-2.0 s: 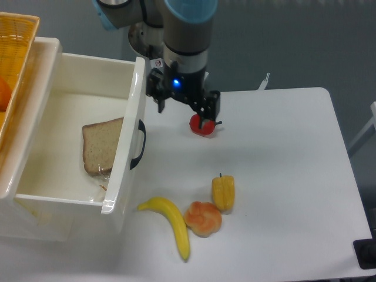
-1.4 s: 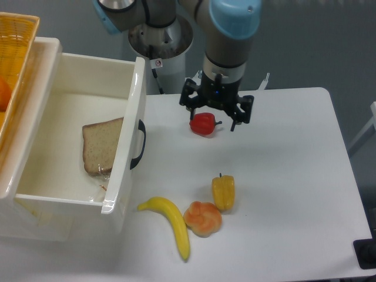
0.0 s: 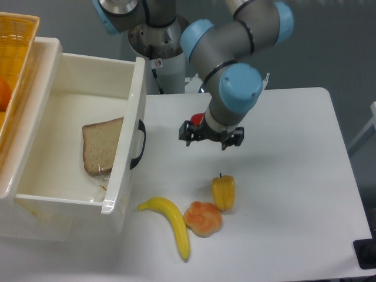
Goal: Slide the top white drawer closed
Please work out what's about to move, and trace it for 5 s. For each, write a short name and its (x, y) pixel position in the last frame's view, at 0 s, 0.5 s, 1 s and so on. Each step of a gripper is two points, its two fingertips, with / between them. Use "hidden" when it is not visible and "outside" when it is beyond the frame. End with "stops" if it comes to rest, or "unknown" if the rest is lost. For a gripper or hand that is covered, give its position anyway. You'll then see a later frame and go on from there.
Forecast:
top white drawer: (80, 136) (80, 136) (80, 136) (80, 136) (78, 135) (72, 133) (65, 133) (59, 133) (56, 133) stops
slice of bread: (104, 146) (104, 146) (104, 146) (104, 146) (101, 145) (92, 143) (81, 144) (70, 145) (65, 145) (63, 145) (62, 145)
gripper: (222, 146)/(189, 143) (204, 157)/(173, 152) (193, 160)/(162, 154) (186, 161)/(155, 154) (182, 162)/(151, 154) (173, 160)/(142, 151) (163, 157)/(131, 148) (155, 154)/(123, 144) (147, 154)/(114, 143) (146, 153)/(113, 143) (161, 153)/(127, 144)

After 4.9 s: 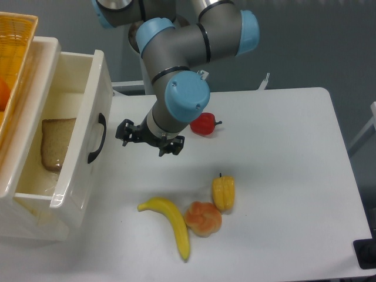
top white drawer: (53, 132) (53, 132) (53, 132) (53, 132) (53, 132) (51, 132) (47, 131) (42, 131) (41, 131) stops
slice of bread: (62, 145) (62, 145) (62, 145) (62, 145) (62, 145) (57, 144) (48, 143) (39, 143) hidden hidden hidden
gripper: (160, 152)/(127, 143) (159, 156)/(126, 147) (155, 158)/(123, 149) (151, 156)/(119, 147) (146, 158)/(115, 148) (142, 157)/(110, 146) (133, 156)/(101, 145) (123, 157)/(91, 144) (120, 157)/(88, 143) (118, 157)/(87, 143) (117, 157)/(85, 143)

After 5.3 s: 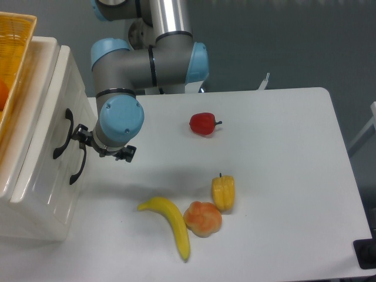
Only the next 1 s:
gripper: (116, 156)/(84, 143) (124, 159)/(92, 147) (179, 164)/(144, 156)

